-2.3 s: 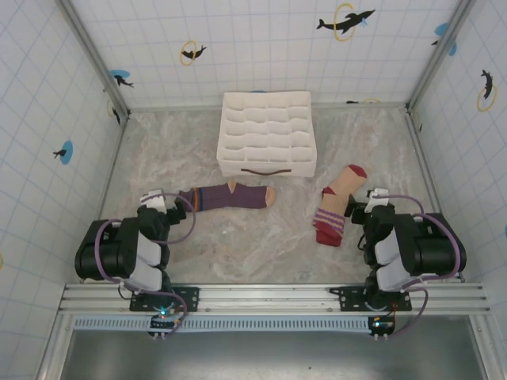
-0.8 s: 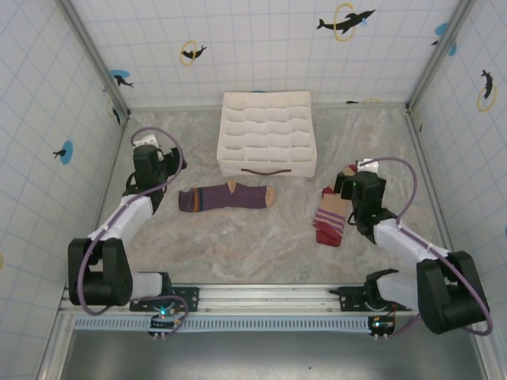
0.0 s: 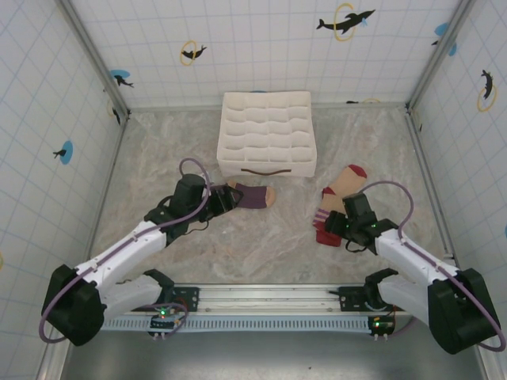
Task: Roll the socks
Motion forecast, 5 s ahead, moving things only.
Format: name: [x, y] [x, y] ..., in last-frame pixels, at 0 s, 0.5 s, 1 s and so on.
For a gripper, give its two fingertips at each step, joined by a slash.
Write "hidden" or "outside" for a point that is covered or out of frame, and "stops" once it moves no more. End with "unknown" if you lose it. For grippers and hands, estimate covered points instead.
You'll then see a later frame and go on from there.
tan and red striped sock: [338, 204] [330, 199] [330, 201] [330, 199] [331, 199] [331, 199] [331, 199] [329, 201] [328, 204] stops
robot's left gripper: [224, 203]/[242, 194] [233, 207]/[250, 198] [255, 217]/[266, 211] [281, 220]/[287, 216] [294, 228]/[299, 225] [296, 229]/[300, 227] [298, 228]/[298, 228] [293, 228]/[293, 228] stops
robot's right gripper: [326, 222]/[346, 230] [303, 223]/[323, 228] [311, 215]/[325, 216] [308, 224]/[317, 223] [309, 227]/[314, 226] [310, 227]/[312, 227] [310, 223]/[311, 223] [307, 229]/[308, 228] [301, 236]/[310, 230] [297, 240]/[310, 232] [303, 239]/[311, 234]

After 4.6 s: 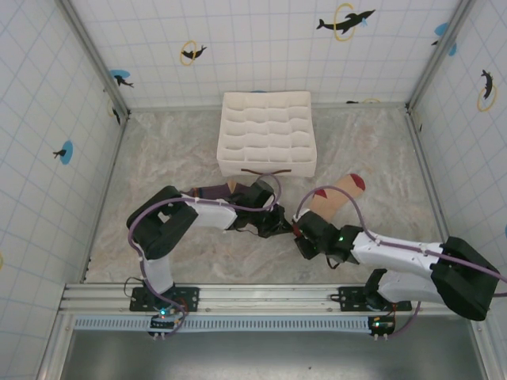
tan and red striped sock: [327, 206] [327, 206] [327, 203] [327, 201] [328, 201] [329, 200] [328, 198] [322, 201] [315, 205] [311, 206] [310, 205]
robot's left gripper: [292, 230]/[292, 230] [292, 229]/[293, 228] [277, 212]/[288, 204] [280, 223]/[289, 219] [287, 221]/[295, 218] [294, 217]/[300, 214] [294, 215]/[295, 214] [287, 217]/[288, 217] [277, 227]/[278, 227] [275, 228]/[275, 227] [270, 230]/[277, 226]
robot's right gripper: [298, 242]/[311, 233] [304, 237]/[307, 234] [301, 231]/[301, 231] [302, 226]/[302, 226] [304, 227]/[304, 227] [302, 225]/[303, 226] [301, 221]/[301, 221] [292, 217]/[305, 215] [282, 233]/[295, 220] [279, 242]/[286, 230] [283, 233]/[283, 232]

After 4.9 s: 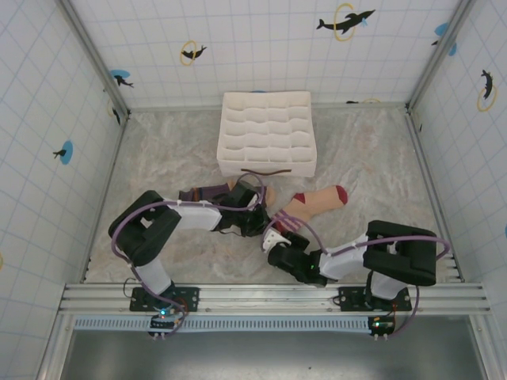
tan and red striped sock: [310, 206] [313, 203] [317, 200] [321, 198] [324, 197] [326, 196] [324, 196] [308, 209] [306, 210] [308, 206] [310, 201]
robot's left gripper: [272, 229]/[275, 227] [264, 221]/[279, 212] [265, 220]/[277, 212] [273, 222]/[283, 216] [284, 214]/[292, 210] [293, 211]/[297, 209] [292, 209]/[292, 209] [274, 223]/[274, 223] [270, 226]/[270, 225] [268, 226]/[270, 224] [263, 223]/[274, 216]
robot's right gripper: [283, 234]/[283, 234] [284, 230]/[285, 229] [290, 229]/[291, 228] [298, 222]/[298, 222] [301, 219]/[301, 220] [300, 218]/[301, 218] [299, 208]/[304, 214] [281, 223]/[296, 216] [274, 242]/[283, 228] [278, 231]/[278, 231] [287, 227]/[288, 227]

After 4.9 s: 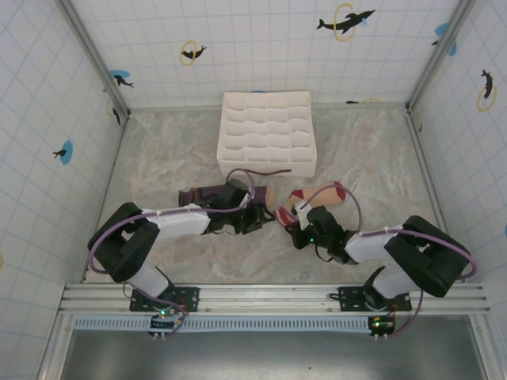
robot's left gripper: [262, 225]/[273, 218] [267, 221]/[277, 215] [274, 217]/[283, 212] [282, 217]/[284, 216] [276, 215]/[277, 214] [272, 221]/[273, 221] [271, 224]/[272, 223] [270, 224]/[273, 222] [264, 224]/[277, 217] [266, 221]/[277, 214] [274, 214]/[283, 208]
robot's right gripper: [286, 227]/[287, 226] [287, 224]/[288, 224] [288, 223]/[288, 223] [287, 222]/[288, 222] [281, 214]/[294, 216] [272, 233]/[287, 220] [276, 235]/[286, 221] [277, 229]/[279, 226] [282, 224]/[284, 223] [285, 220]/[286, 220] [286, 216]/[287, 217]

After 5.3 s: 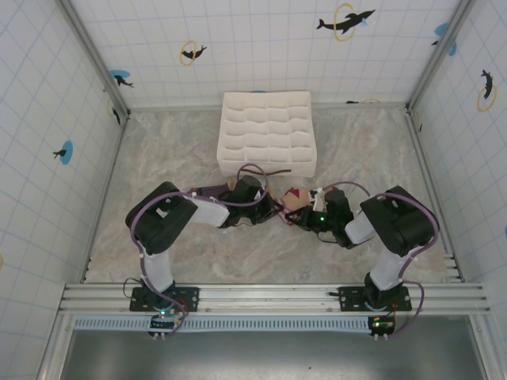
tan and red striped sock: [307, 201] [303, 203] [299, 207] [295, 211] [299, 207] [300, 205] [301, 204] [301, 203] [299, 205] [295, 209] [290, 212]
robot's left gripper: [279, 210]/[282, 208] [276, 214]/[277, 214] [269, 222]/[270, 222] [268, 223]/[269, 222] [262, 225]/[274, 218] [264, 222]/[275, 215] [269, 219]/[279, 213] [277, 213]/[279, 212] [277, 215]/[277, 214] [269, 222]/[269, 222] [266, 224]/[267, 224]
robot's right gripper: [287, 216]/[288, 217] [281, 218]/[294, 217] [270, 234]/[282, 222] [274, 230]/[278, 225] [281, 222]/[283, 221] [283, 219]/[284, 219] [283, 216]/[284, 217] [284, 216]/[285, 217] [281, 217]/[294, 217] [269, 232]/[286, 218] [269, 235]/[280, 220]

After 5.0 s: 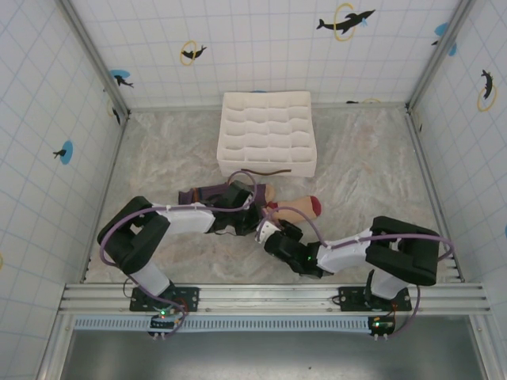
tan and red striped sock: [290, 212] [292, 210] [294, 207] [294, 205] [294, 202] [294, 201] [294, 202] [292, 204] [289, 204] [289, 198] [289, 197]
robot's left gripper: [266, 224]/[267, 224] [263, 222]/[265, 221] [260, 225]/[272, 218] [263, 221]/[275, 214] [267, 215]/[277, 210] [275, 211]/[276, 210] [274, 213]/[275, 213] [272, 217]/[273, 217] [267, 216]/[271, 214] [263, 223]/[276, 215] [262, 224]/[274, 217]
robot's right gripper: [269, 235]/[280, 220] [272, 227]/[273, 225] [274, 222]/[276, 221] [279, 218]/[280, 218] [281, 217]/[283, 218] [282, 217]/[285, 218] [273, 224]/[289, 215] [272, 232]/[284, 218] [277, 221]/[278, 220] [280, 215]/[281, 214] [284, 212]/[284, 212]

